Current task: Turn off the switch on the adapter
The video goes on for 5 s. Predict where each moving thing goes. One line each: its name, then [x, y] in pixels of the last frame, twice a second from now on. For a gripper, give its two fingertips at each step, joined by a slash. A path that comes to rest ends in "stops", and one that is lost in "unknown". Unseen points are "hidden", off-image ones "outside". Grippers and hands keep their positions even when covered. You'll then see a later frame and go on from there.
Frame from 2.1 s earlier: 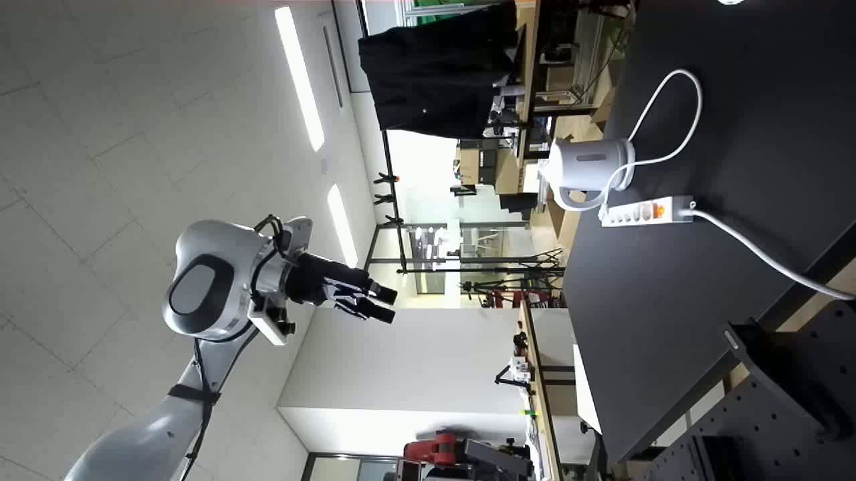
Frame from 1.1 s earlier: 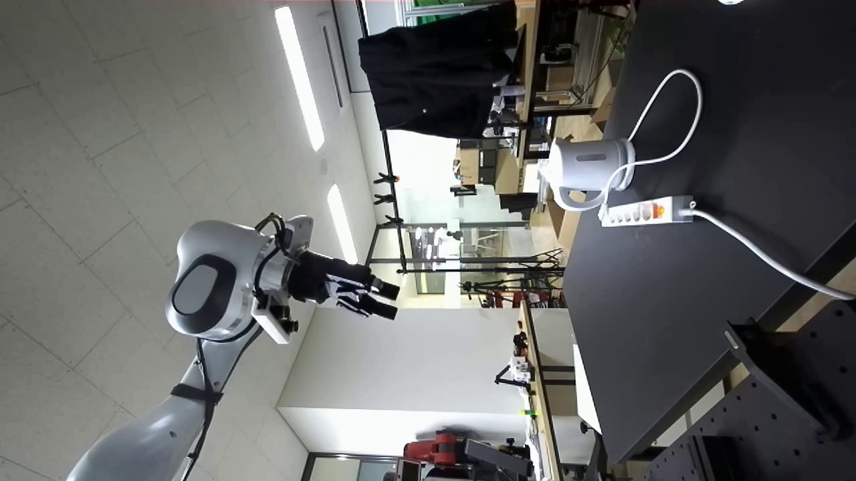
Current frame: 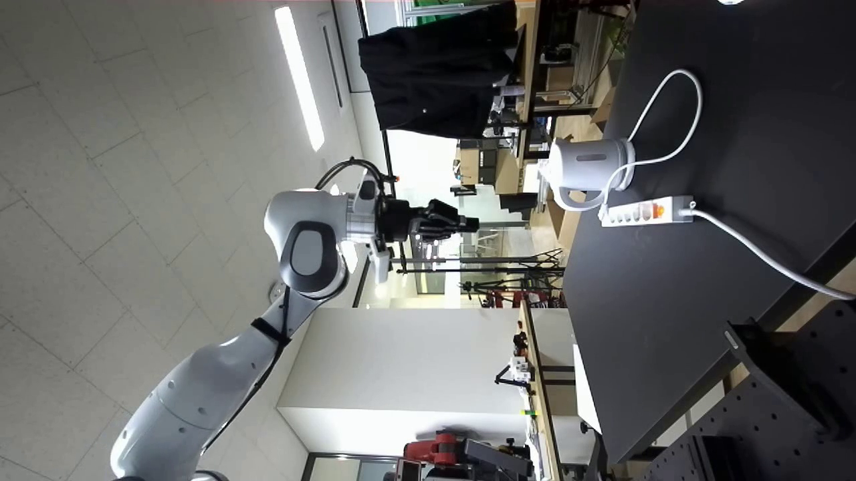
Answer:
gripper: [478, 223]/[476, 226] [502, 232]/[502, 232] [501, 231]/[501, 231] [502, 231]/[502, 231] [519, 218]/[519, 218] [560, 208]/[559, 208] [588, 201]/[588, 201] [587, 202]/[587, 202] [588, 202]/[588, 202] [606, 202]/[606, 202] [627, 203]/[627, 203]

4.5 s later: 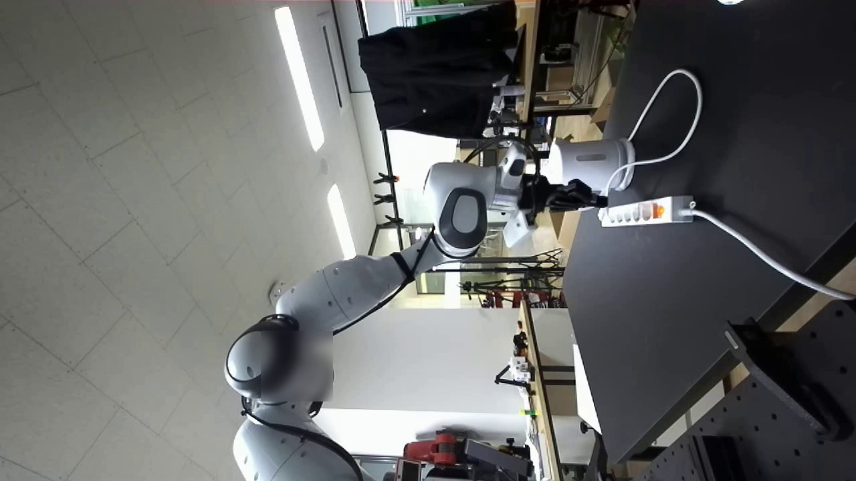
gripper: [607, 201]/[607, 201] [629, 203]/[629, 204] [646, 205]/[646, 205] [656, 206]/[656, 206] [662, 207]/[662, 207] [663, 206]/[662, 206] [662, 207]/[662, 207] [661, 208]/[661, 208] [660, 211]/[660, 211] [659, 218]/[659, 218] [615, 208]/[614, 208]

